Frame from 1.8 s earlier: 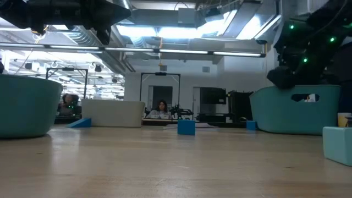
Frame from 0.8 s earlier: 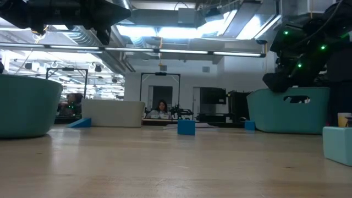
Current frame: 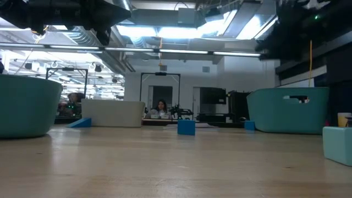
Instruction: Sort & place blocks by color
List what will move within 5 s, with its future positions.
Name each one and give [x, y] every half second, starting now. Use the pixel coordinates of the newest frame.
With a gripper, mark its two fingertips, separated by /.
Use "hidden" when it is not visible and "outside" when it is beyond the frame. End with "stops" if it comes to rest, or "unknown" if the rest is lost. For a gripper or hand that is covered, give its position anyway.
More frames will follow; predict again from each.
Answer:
robot's left gripper: [131, 14]/[131, 14] [131, 14]/[131, 14] [131, 14]/[131, 14] [131, 12]/[131, 12] [134, 14]/[130, 2] outside outside outside outside outside outside
robot's right gripper: [254, 51]/[258, 59] [253, 16]/[248, 24] [251, 20]/[251, 20] [251, 20]/[251, 20] [251, 21]/[251, 21] [251, 23]/[251, 23] [251, 24]/[251, 24] [251, 25]/[251, 25] stops

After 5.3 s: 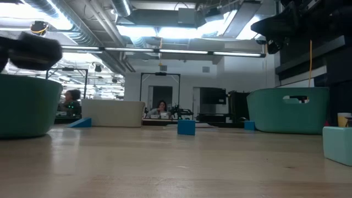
mint green block: hidden [101, 8] [125, 18] [150, 26] [173, 26] [196, 26] [201, 27] [205, 28] [205, 29] [206, 34] [233, 31]
robot's left gripper: outside [120, 10]/[105, 4] [150, 20]/[148, 14] [154, 25]/[153, 19] [174, 25]/[173, 19] [203, 25]/[204, 19] [210, 27]/[212, 21] [211, 26]/[212, 20] [210, 28]/[212, 20] [210, 36]/[210, 22] [154, 40]/[152, 28]
robot's right gripper: [251, 27]/[251, 27] [252, 33]/[252, 33] [252, 33]/[252, 33] [252, 33]/[252, 33] [234, 49]/[234, 50] [218, 43]/[216, 56] [202, 32]/[199, 49] [194, 33]/[193, 43] [195, 37]/[194, 44] [196, 42]/[195, 48] [230, 47]/[229, 52]

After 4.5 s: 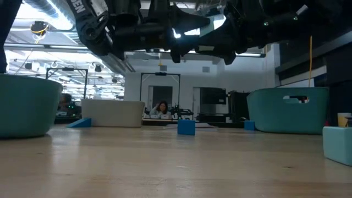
mint green block: [206, 34] [233, 31] [257, 35] [272, 69] hidden hidden hidden hidden hidden hidden hidden
robot's left gripper: [210, 36]/[210, 22] [154, 40]/[152, 28] [143, 30]/[139, 17] [143, 31]/[139, 19] [143, 31]/[139, 19] [143, 31]/[139, 18] [143, 31]/[139, 18] [143, 31]/[139, 18] [143, 31]/[139, 18] [143, 28]/[137, 15] [142, 27]/[136, 13]
robot's right gripper: [196, 42]/[195, 48] [230, 47]/[229, 52] [242, 39]/[242, 43] [269, 80]/[275, 79] [279, 103]/[285, 102] [277, 104]/[284, 105] [276, 105]/[285, 106] [276, 105]/[285, 105] [265, 76]/[272, 79] [240, 24]/[238, 34] [212, 18]/[209, 27]

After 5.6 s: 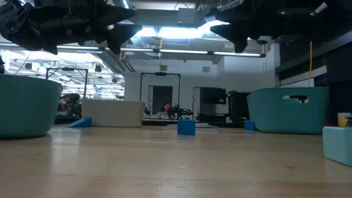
robot's right gripper: [214, 16]/[210, 28] [271, 33]/[260, 53] [327, 72]/[303, 86] [344, 121]/[316, 124] outside/[327, 133] outside/[319, 116] [347, 116]/[314, 116] outside/[307, 117] outside/[322, 132] outside/[324, 134] outside/[314, 128]

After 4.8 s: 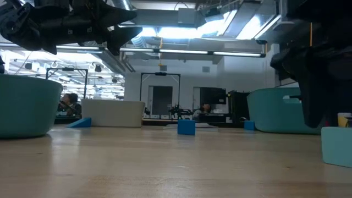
mint green block: [347, 147] [347, 147] [343, 147] [343, 144] [315, 122] [258, 64] [234, 36] [224, 43] [233, 66] [259, 82] [277, 87]
robot's right gripper: outside/[312, 129] outside/[308, 143] outside/[320, 161] outside/[326, 163] [324, 137]/[303, 132] [246, 62]/[241, 66] [219, 25]/[218, 32] [217, 35]/[217, 41] [225, 70]/[230, 69] [249, 84]/[255, 82] [271, 89]/[279, 87]

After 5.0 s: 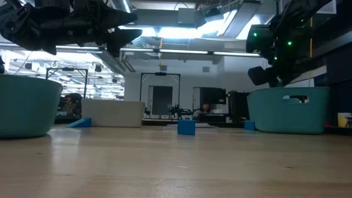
mint green block: [277, 87] [286, 101] hidden hidden hidden hidden hidden hidden hidden hidden hidden
robot's left gripper: [143, 31]/[138, 18] [143, 31]/[138, 18] [143, 31]/[138, 18] [143, 31]/[138, 18] [143, 31]/[138, 18] [143, 32]/[139, 19] [143, 32]/[139, 19] [143, 32]/[139, 19] [143, 35]/[141, 23] [98, 104]/[105, 101] [67, 109]/[80, 112]
robot's right gripper: [271, 89]/[279, 87] [282, 100]/[290, 97] [282, 114]/[290, 113] [284, 121]/[293, 119] [284, 121]/[295, 118] [279, 96]/[289, 94] [245, 47]/[249, 54] [250, 25]/[243, 35] [251, 23]/[243, 34] [249, 30]/[242, 40] [248, 32]/[242, 41]

